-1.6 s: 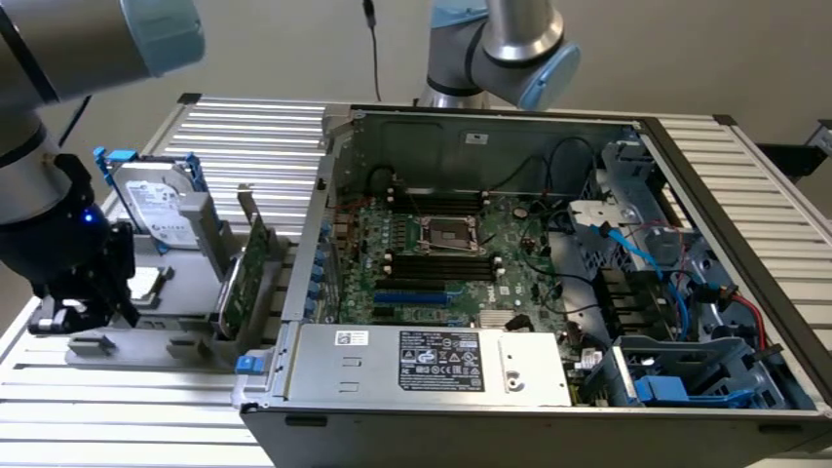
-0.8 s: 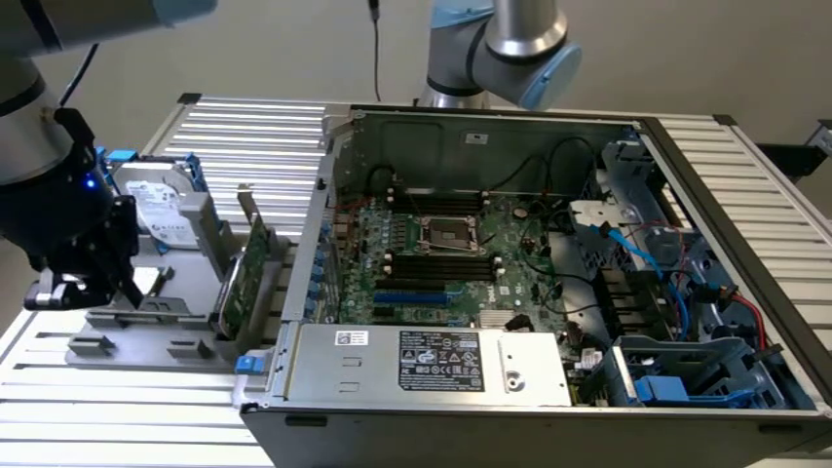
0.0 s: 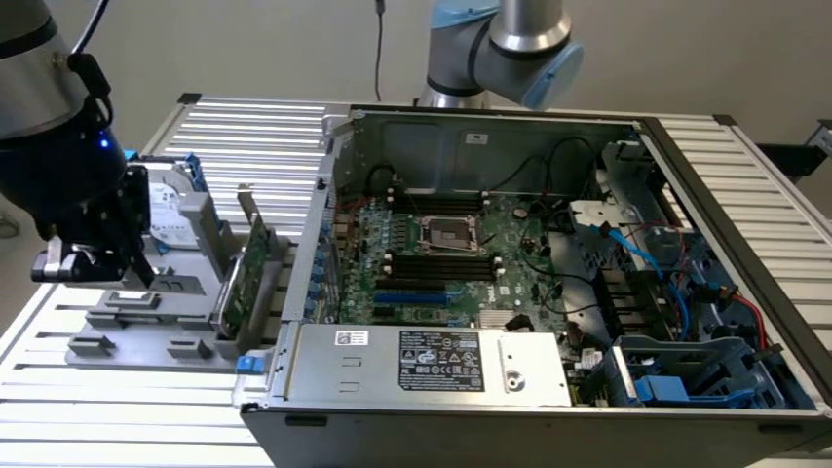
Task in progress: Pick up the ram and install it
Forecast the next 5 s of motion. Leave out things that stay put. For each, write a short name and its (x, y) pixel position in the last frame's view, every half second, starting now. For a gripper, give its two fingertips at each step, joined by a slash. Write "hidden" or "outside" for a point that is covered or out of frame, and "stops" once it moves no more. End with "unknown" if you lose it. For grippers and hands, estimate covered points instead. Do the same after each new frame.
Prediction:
green RAM stick: (134, 282) (141, 265) (148, 248) (159, 230) (174, 211) (195, 198) (220, 188) (249, 183) (279, 181) (306, 179) (326, 176)
gripper: (143, 281)/(141, 284) (154, 265)/(152, 268) (164, 247)/(163, 250) (176, 226)/(175, 230) (194, 208)/(192, 211) (216, 193)/(214, 196) (243, 185)/(242, 188) (272, 181)/(271, 184) (301, 178)/(300, 181) (328, 176)/(328, 179) (348, 173)/(347, 176)

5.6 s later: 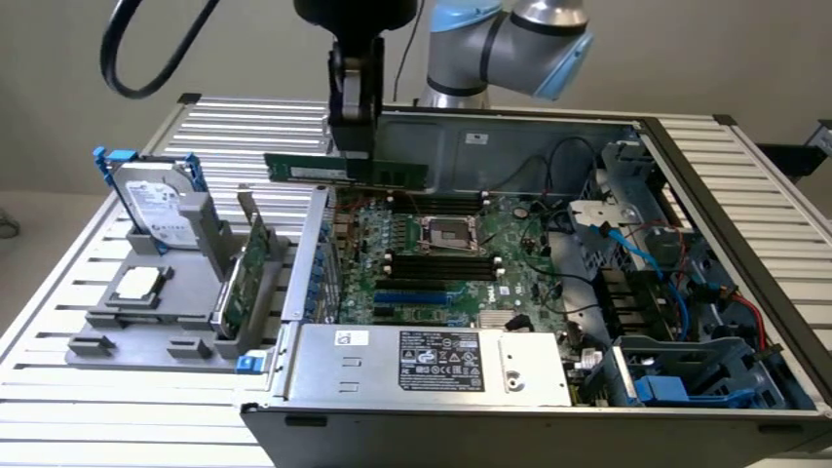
green RAM stick: (346, 172) (363, 169) (381, 166) (397, 163) (410, 160) (421, 159) (427, 159) (433, 160) (439, 161) (445, 162) (449, 163)
gripper: (365, 169)/(365, 172) (381, 166)/(381, 168) (398, 163)/(398, 165) (413, 159)/(413, 162) (425, 157)/(426, 159) (436, 155)/(436, 157) (445, 154)/(445, 156) (450, 154)/(451, 157) (454, 156)/(454, 158) (457, 158)/(458, 161) (461, 161)/(461, 163)

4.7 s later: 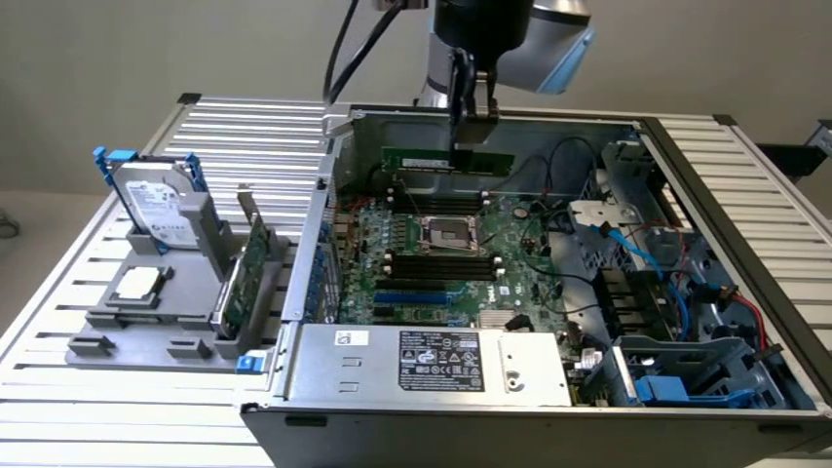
green RAM stick: (447, 162) (451, 164) (454, 166) (456, 167) (456, 168) (457, 169) (458, 169) (456, 172) (452, 181) (449, 187) (447, 193)
gripper: (459, 159)/(459, 162) (462, 161)/(462, 164) (464, 164)/(465, 166) (465, 165)/(466, 168) (466, 166)/(466, 168) (467, 166)/(467, 168) (467, 166)/(467, 168) (466, 167)/(466, 169) (464, 179)/(464, 181) (459, 186)/(460, 188) (457, 192)/(458, 194)

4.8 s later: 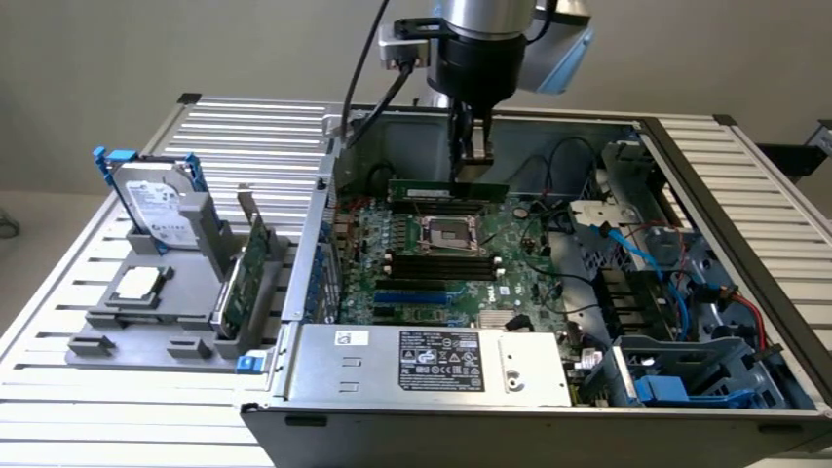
green RAM stick: (447, 191) (447, 197) (447, 203) (448, 209) (449, 216) (452, 224) (451, 231) (450, 238) (449, 244) (447, 250) (446, 254)
gripper: (458, 190)/(458, 192) (457, 195)/(457, 198) (456, 202)/(456, 204) (455, 208)/(456, 210) (458, 214)/(458, 216) (460, 222)/(461, 224) (460, 230)/(460, 232) (459, 236)/(459, 238) (458, 242)/(458, 244) (457, 247)/(457, 250) (455, 252)/(455, 254)

